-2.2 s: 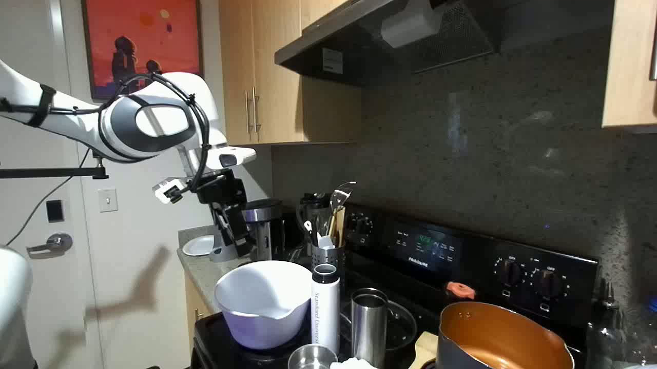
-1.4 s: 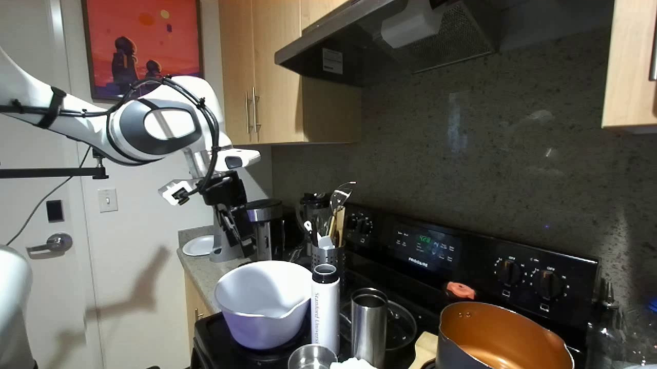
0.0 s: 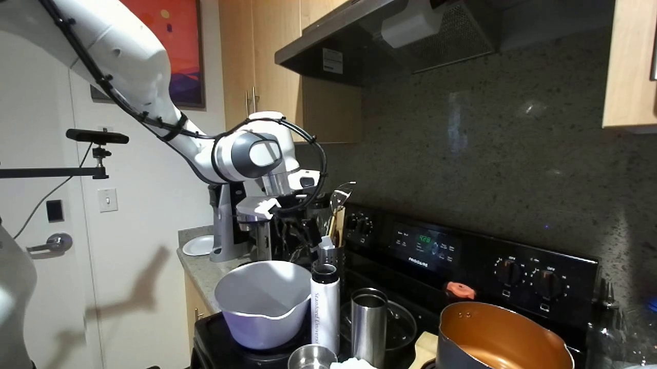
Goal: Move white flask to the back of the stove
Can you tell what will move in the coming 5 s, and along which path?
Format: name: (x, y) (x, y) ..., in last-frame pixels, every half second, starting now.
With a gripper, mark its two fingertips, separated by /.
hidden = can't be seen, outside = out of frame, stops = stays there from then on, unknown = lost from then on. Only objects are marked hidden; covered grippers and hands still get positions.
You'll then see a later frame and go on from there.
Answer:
white flask: (325, 313) (325, 313) (325, 313) (325, 313) (325, 313) (325, 313) (324, 313) (330, 311) (335, 297) (336, 273) (346, 263)
gripper: (315, 258)/(294, 251) (320, 259)/(299, 252) (329, 258)/(308, 252) (335, 260)/(314, 255) (332, 267)/(311, 262) (327, 269)/(307, 263) (322, 277)/(308, 272) (318, 279)/(316, 278) (323, 265)/(321, 264) (324, 243)/(322, 242) (339, 235)/(337, 234)

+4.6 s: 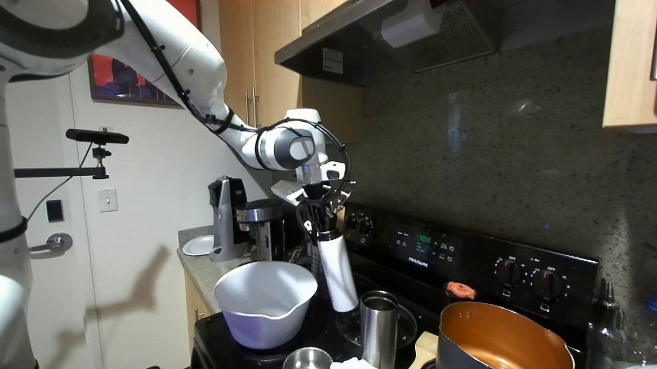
white flask: (337, 269) (348, 262) (358, 264) (367, 266) (369, 269) (370, 271) (370, 266) (367, 261) stops
gripper: (327, 240)/(325, 239) (341, 235)/(339, 234) (351, 234)/(350, 232) (362, 237)/(361, 235) (364, 239)/(363, 237) (366, 243)/(365, 241) (367, 237)/(366, 235) stops

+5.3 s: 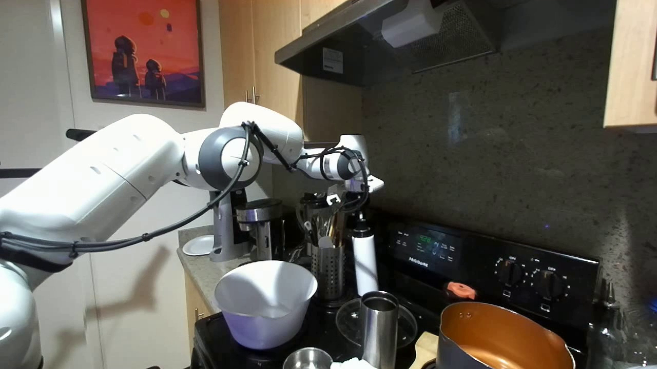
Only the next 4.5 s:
gripper: (363, 237)/(363, 236) (361, 241)/(361, 240) (363, 243)/(362, 239) (368, 245)/(366, 234) (366, 238)/(364, 227) (366, 222)/(363, 211) (366, 202)/(362, 194) (372, 192)/(361, 190) (368, 198)/(351, 199) (353, 216)/(331, 215)

